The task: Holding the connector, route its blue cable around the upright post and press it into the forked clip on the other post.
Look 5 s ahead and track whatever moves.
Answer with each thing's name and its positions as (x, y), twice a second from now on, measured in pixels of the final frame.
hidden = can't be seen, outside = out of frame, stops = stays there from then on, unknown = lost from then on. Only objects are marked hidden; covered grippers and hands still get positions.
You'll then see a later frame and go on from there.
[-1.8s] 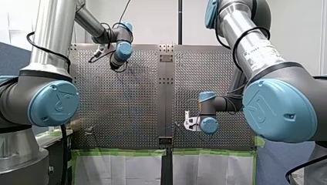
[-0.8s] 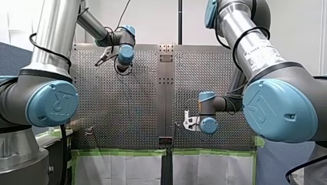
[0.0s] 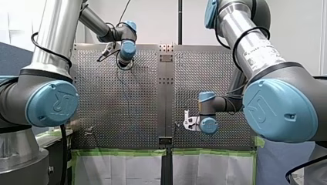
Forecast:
robot's left gripper: (123, 64) (125, 69) (122, 70) (121, 70) (123, 72) (124, 78) (123, 90) (125, 93) (126, 97) (128, 99) (125, 99)

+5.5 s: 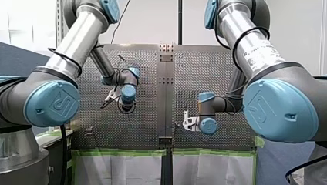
robot's left gripper: (128, 108) (129, 120) (132, 130) (135, 130) (138, 128) (136, 126) (139, 127) (139, 128) (135, 130) (137, 129) (138, 133)

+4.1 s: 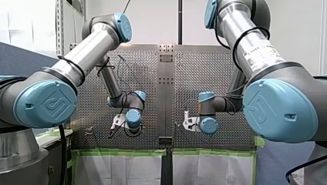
thin blue cable with connector: (141, 118) (141, 118) (141, 118) (142, 119) (143, 119) (145, 119) (148, 118) (152, 117) stops
robot's left gripper: (135, 130) (137, 131) (139, 133) (142, 134) (146, 141) (153, 143) (159, 142) (166, 133) (164, 133) (161, 133) (158, 133)
robot's right gripper: (201, 122) (201, 122) (201, 122) (203, 122) (204, 122) (206, 121) (208, 122) (208, 123) (210, 126) (208, 131) (206, 136)

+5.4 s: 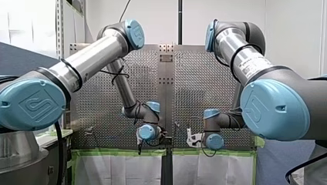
robot's right gripper: (202, 137) (201, 137) (198, 138) (197, 133) (196, 133) (196, 134) (196, 134) (196, 134) (196, 134) (197, 133) (199, 133)

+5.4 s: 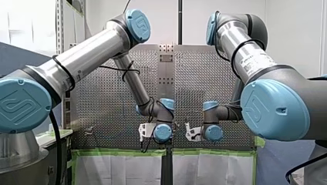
robot's right gripper: (200, 132) (202, 129) (205, 128) (209, 127) (211, 127) (212, 129) (213, 130) (216, 136) (218, 135) stops

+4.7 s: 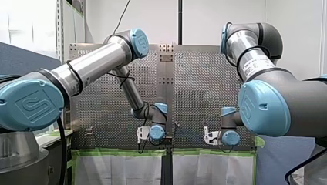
thin blue cable with connector: (160, 120) (160, 119) (161, 118) (161, 118) (161, 117) (162, 116) (162, 116) (162, 115) (162, 115) (164, 115) (166, 114)
robot's left gripper: (159, 133) (158, 133) (160, 130) (160, 129) (160, 127) (161, 125) (160, 123) (160, 123) (163, 126) (167, 127) (172, 129)
robot's right gripper: (219, 136) (219, 134) (219, 133) (221, 133) (224, 132) (226, 128) (228, 124) (229, 122) (229, 124) stops

